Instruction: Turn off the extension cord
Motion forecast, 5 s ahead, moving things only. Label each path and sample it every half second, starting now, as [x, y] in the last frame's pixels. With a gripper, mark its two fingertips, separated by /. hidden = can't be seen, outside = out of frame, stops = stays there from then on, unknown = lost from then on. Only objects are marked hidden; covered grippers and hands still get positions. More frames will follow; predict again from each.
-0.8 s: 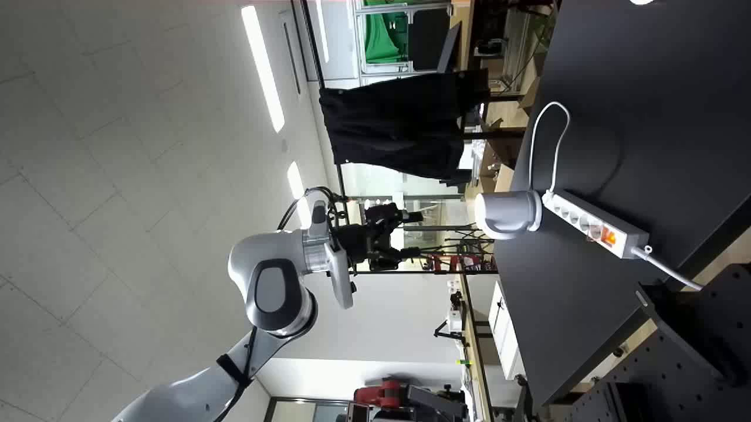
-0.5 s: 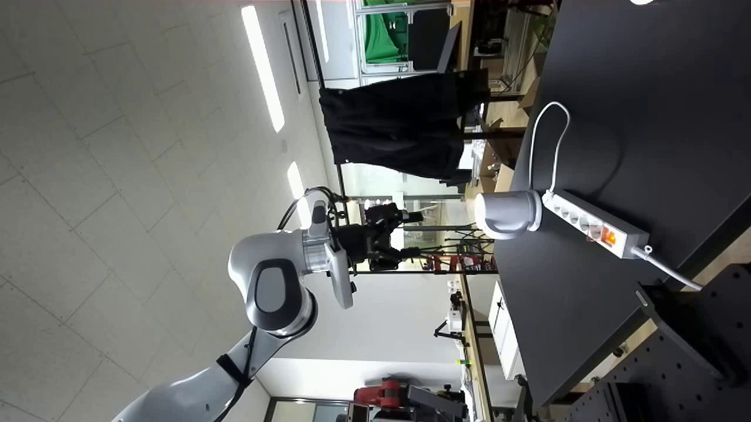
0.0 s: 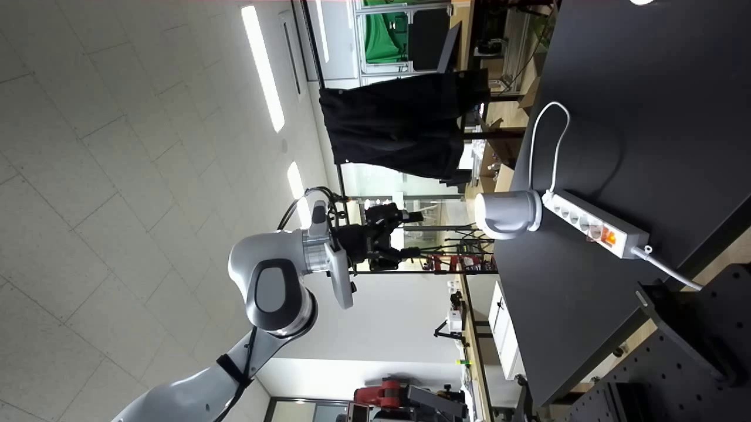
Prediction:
gripper: [421, 216]/[419, 250] [419, 223]/[416, 259] [427, 232]/[424, 254] [436, 239]/[436, 241] [436, 240]/[436, 240] [463, 241]/[463, 241] [518, 253]/[518, 254] [563, 257]/[563, 258] [563, 257]/[563, 257] [575, 254]/[575, 255] [599, 253]/[599, 254]

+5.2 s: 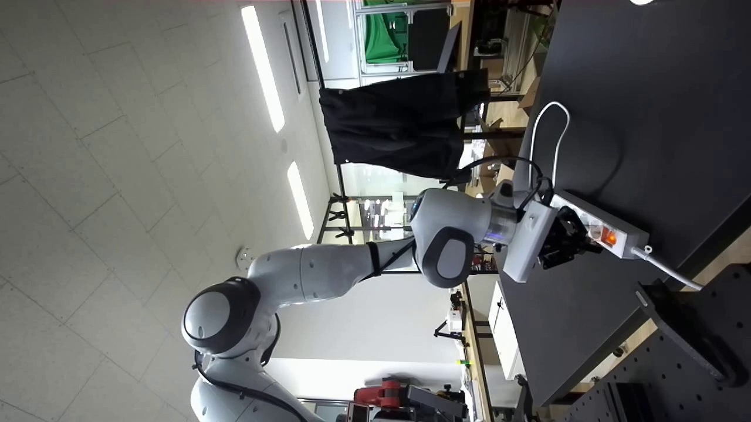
gripper: [602, 247]/[602, 248] [602, 233]/[602, 233] [609, 234]/[609, 234] [612, 235]/[612, 236] [612, 235]/[612, 235] [613, 235]/[612, 235] [612, 235]/[612, 236] [616, 239]/[616, 239] [616, 242]/[616, 243] [610, 262]/[610, 263] [556, 229]/[556, 233]

